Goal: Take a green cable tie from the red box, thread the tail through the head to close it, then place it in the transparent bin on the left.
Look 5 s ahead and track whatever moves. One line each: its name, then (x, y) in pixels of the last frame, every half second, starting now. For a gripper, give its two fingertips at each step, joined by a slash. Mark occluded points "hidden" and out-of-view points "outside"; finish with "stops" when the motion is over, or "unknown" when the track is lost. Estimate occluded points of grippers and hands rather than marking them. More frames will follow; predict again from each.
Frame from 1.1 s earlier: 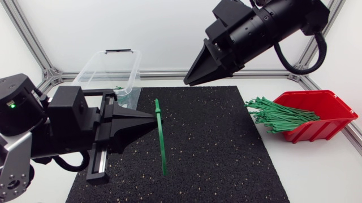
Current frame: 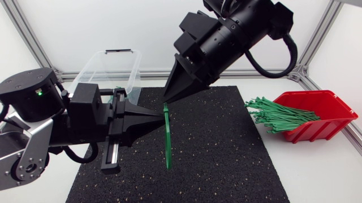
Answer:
green cable tie: (167, 135) (171, 136) (180, 140) (174, 132) (152, 113) (138, 103) (123, 94) (115, 91) (116, 98) stops
left gripper: (169, 119)/(169, 116) (170, 120)/(170, 116) (178, 126)/(177, 122) (174, 122)/(172, 118) (152, 102)/(149, 98) (136, 86)/(128, 81) (119, 71)/(107, 64) (105, 55)/(87, 45) (94, 44)/(67, 32) (82, 62)/(51, 50) (74, 90)/(41, 80)
right gripper: (163, 100)/(167, 103) (162, 106)/(164, 108) (166, 109)/(169, 110) (171, 105)/(177, 107) (179, 100)/(191, 101) (190, 103)/(204, 103) (201, 106)/(217, 104) (218, 102)/(236, 99) (247, 89)/(268, 82) (275, 83)/(302, 74) (288, 90)/(318, 81)

